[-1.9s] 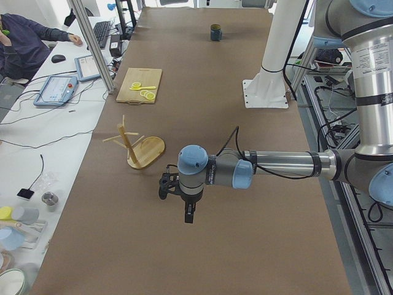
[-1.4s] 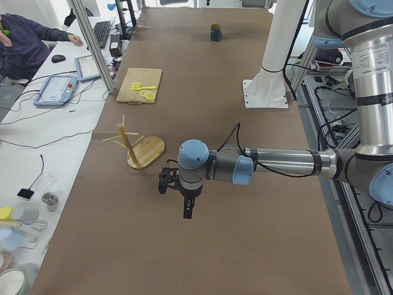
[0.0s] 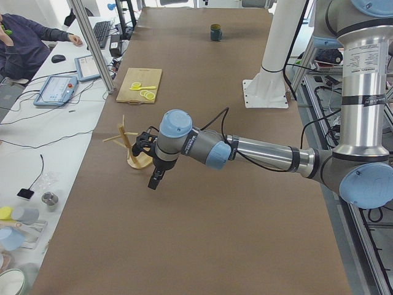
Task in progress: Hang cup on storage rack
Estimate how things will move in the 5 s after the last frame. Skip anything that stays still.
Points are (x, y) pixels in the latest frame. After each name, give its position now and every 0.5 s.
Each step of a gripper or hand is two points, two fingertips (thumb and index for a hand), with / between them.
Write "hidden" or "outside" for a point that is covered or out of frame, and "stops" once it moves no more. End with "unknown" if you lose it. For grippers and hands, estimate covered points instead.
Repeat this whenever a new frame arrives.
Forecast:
dark blue cup with yellow inside: (216, 33) (216, 33) (216, 33) (216, 33) (216, 33) (216, 33) (216, 33) (216, 33) (214, 32) (212, 31) (202, 36)
robot's right gripper: (205, 6)/(203, 2) (208, 7)/(206, 3) (210, 14)/(209, 10) (213, 22)/(212, 17) (214, 27)/(212, 22) (213, 29)/(211, 26) (212, 30)/(209, 27) (212, 29)/(210, 28) (210, 28)/(210, 27) (208, 25)/(207, 25) (198, 24)/(198, 23)

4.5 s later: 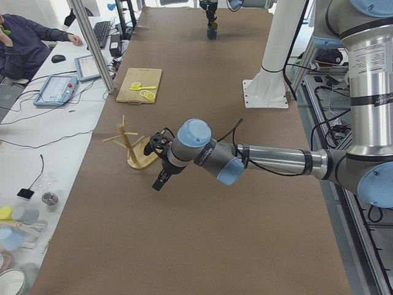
dark blue cup with yellow inside: (212, 31) (202, 36) (193, 41) (183, 46) (186, 57) (189, 69) (188, 78) (188, 82) (189, 86) stops
robot's right gripper: (208, 25)/(208, 25) (198, 24)/(198, 23) (186, 27)/(186, 27) (183, 41)/(183, 41) (186, 53)/(187, 53) (191, 63)/(191, 63) (191, 73)/(191, 73) (193, 77)/(194, 77) (194, 82)/(195, 81) (191, 81)/(196, 77) (186, 67)/(193, 61)

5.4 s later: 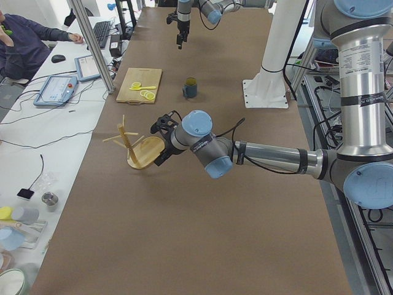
hand on the left: (3, 28)/(0, 25) (3, 28)/(0, 25) (3, 28)/(0, 25) (3, 28)/(0, 25) (3, 28)/(0, 25) (3, 28)/(0, 25) (5, 28)/(6, 28) (8, 27)/(14, 31) (12, 27)/(22, 35) (24, 34)/(32, 39) (35, 39)/(41, 44)
hand on the right: (79, 42)/(84, 41) (79, 43)/(84, 41) (79, 43)/(84, 42) (79, 43)/(84, 42) (79, 43)/(84, 42) (79, 43)/(84, 42) (76, 38)/(80, 39) (71, 32)/(76, 35) (65, 27)/(70, 31) (38, 27)/(47, 32) (18, 28)/(29, 34)
robot's left gripper: (157, 162)/(171, 148) (164, 139)/(177, 126) (167, 116)/(180, 106) (170, 106)/(182, 97) (180, 102)/(190, 95) (183, 102)/(191, 96) (182, 100)/(188, 96) (183, 99)/(187, 96) (183, 97)/(187, 95) (183, 96)/(186, 94) (183, 94)/(185, 92)
robot's right gripper: (180, 50)/(185, 44) (179, 34)/(182, 28) (189, 19)/(189, 13) (200, 9)/(200, 3) (204, 8)/(204, 2) stops

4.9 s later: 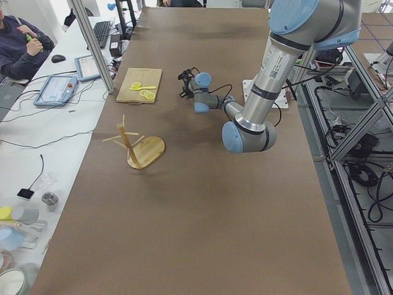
dark blue cup with yellow inside: (190, 88) (184, 83) (177, 78) (170, 74) (162, 71) (157, 78) (152, 86) (136, 98) (128, 103) (126, 108) (126, 114)
hand on the left: (34, 39)/(41, 43) (37, 41)/(44, 46) (41, 44)/(48, 49) (45, 47)/(52, 52) stops
hand on the right: (18, 28)/(29, 33) (20, 30)/(30, 36) (22, 31)/(32, 38) stops
robot's left gripper: (183, 94)/(185, 92) (183, 92)/(183, 92) (179, 87)/(179, 86) (175, 85)/(175, 84) (170, 78)/(169, 78) (162, 78)/(162, 78) (160, 87)/(159, 87) (145, 95)/(144, 95) (137, 99)/(136, 99) (134, 105)/(133, 105) (134, 111)/(133, 111)

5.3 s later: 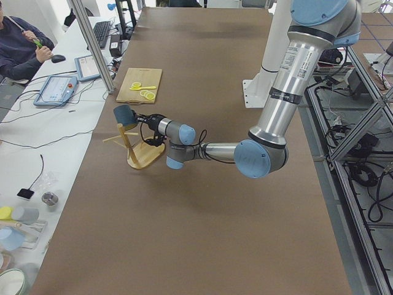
hand on the left: (45, 47)/(52, 52) (45, 47)/(52, 52) (45, 47)/(52, 52) (45, 47)/(52, 52) (45, 47)/(52, 52) (45, 47)/(52, 52) outside outside outside (36, 44)/(45, 50) (38, 54)/(44, 57)
hand on the right: (23, 33)/(33, 40) (23, 33)/(33, 40) (23, 33)/(33, 40) (23, 33)/(33, 40) (23, 33)/(33, 40) (24, 33)/(33, 40) (24, 33)/(34, 40) (25, 33)/(35, 40) (21, 31)/(32, 38) (25, 27)/(36, 32) (64, 24)/(73, 25)
robot's left gripper: (134, 114)/(134, 114) (135, 116)/(134, 115) (138, 117)/(132, 116) (147, 117)/(134, 114) (154, 112)/(142, 108) (157, 106)/(145, 100) (164, 97)/(158, 85) (165, 99)/(168, 83) (160, 113)/(170, 99) (153, 124)/(166, 113) (145, 136)/(159, 128)

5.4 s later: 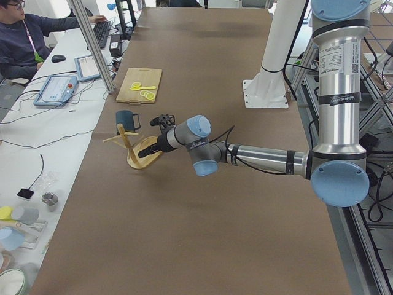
robot's left gripper: (139, 154)/(154, 148) (142, 183)/(157, 173) (156, 210)/(168, 194) (175, 224)/(183, 203) (181, 219)/(186, 198) stops

